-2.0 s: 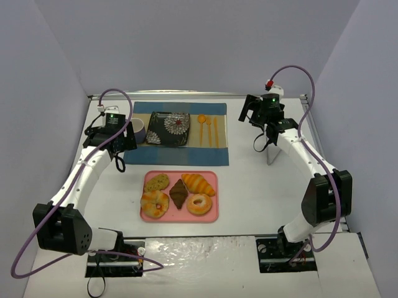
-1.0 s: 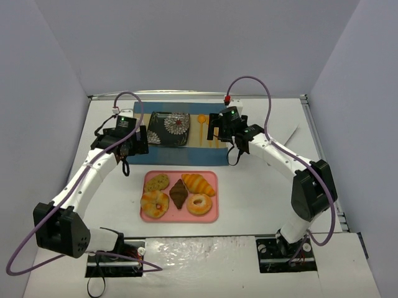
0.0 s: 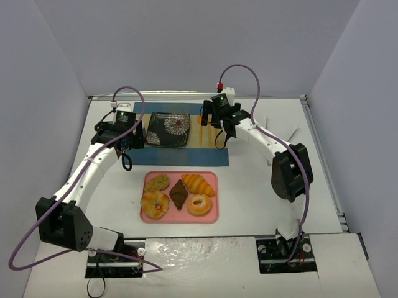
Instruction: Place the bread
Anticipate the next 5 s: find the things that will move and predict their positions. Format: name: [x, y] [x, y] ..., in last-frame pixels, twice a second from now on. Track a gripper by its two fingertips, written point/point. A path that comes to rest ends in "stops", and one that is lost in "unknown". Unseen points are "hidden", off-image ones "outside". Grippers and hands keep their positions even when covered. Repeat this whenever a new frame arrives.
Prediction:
robot's left gripper: [110, 144]/[135, 143] [106, 140]/[131, 138] [100, 145]/[124, 140] [101, 149]/[125, 145] [102, 152]/[127, 146] stops
robot's right gripper: [206, 120]/[228, 122] [205, 115]/[227, 117] [206, 121]/[227, 122] [209, 129]/[230, 130] [248, 124]/[270, 130] [262, 133]/[283, 139] [265, 137]/[285, 144] [266, 136]/[287, 143] [265, 140]/[285, 146] [264, 144]/[284, 150] [265, 142]/[284, 149]

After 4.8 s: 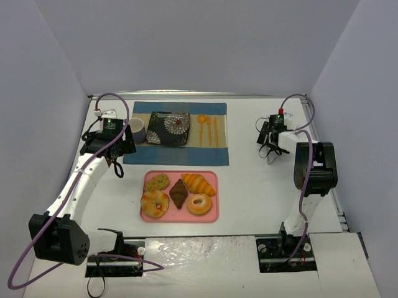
metal tongs: [277, 140] [277, 140] [278, 140] [278, 140] [276, 140] [273, 140] [271, 141] [266, 142] [260, 138] [261, 136] [262, 134]
robot's right gripper: [264, 143]/[284, 150] [265, 141]/[284, 148] [268, 141]/[287, 149] [272, 143]/[281, 146] [274, 143]/[277, 145] [270, 143]/[273, 145] [269, 145]/[272, 146] [264, 146]/[268, 147] [257, 140]/[261, 141] stops

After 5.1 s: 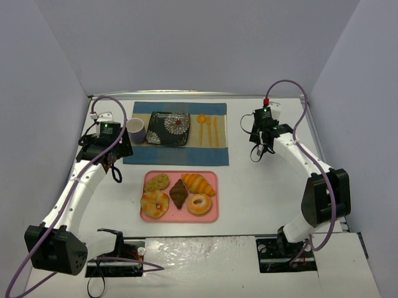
metal tongs: [262, 133] [258, 132] [254, 131] [241, 136] [228, 148] [219, 161] [217, 176] [214, 188] [212, 191] [209, 189] [208, 187]
robot's right gripper: [256, 138]/[264, 140] [254, 137]/[264, 139] [246, 137]/[257, 139] [235, 143]/[247, 143] [224, 152]/[237, 151] [216, 165]/[229, 162] [215, 182]/[227, 178] [212, 195]/[224, 189] [209, 194]/[222, 188] [208, 194]/[217, 189] [207, 191]/[214, 187]

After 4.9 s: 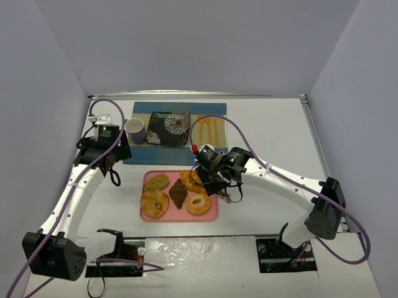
metal tongs: [208, 188] [203, 177] [187, 153] [187, 120] [183, 124] [182, 127] [181, 127] [181, 125] [221, 117] [251, 121] [255, 132]
golden striped croissant: [195, 183] [188, 171] [173, 148] [178, 112] [173, 119] [171, 122] [172, 125] stops
robot's right gripper: [209, 192]/[215, 189] [202, 183]/[208, 180] [189, 163]/[196, 160] [183, 128]/[190, 127] [182, 129]/[188, 127] [179, 132]/[185, 130] [177, 134]/[186, 132] [177, 134]/[188, 131] [208, 121]/[220, 120] [249, 127]/[261, 129] [253, 138]/[265, 141]

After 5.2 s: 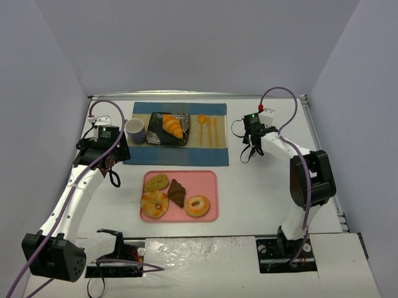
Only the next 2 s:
metal tongs: [256, 135] [256, 145] stops
robot's right gripper: [253, 141]/[264, 144] [249, 148]/[261, 152] [245, 149]/[262, 154] [246, 144]/[266, 150] [225, 128]/[248, 132]

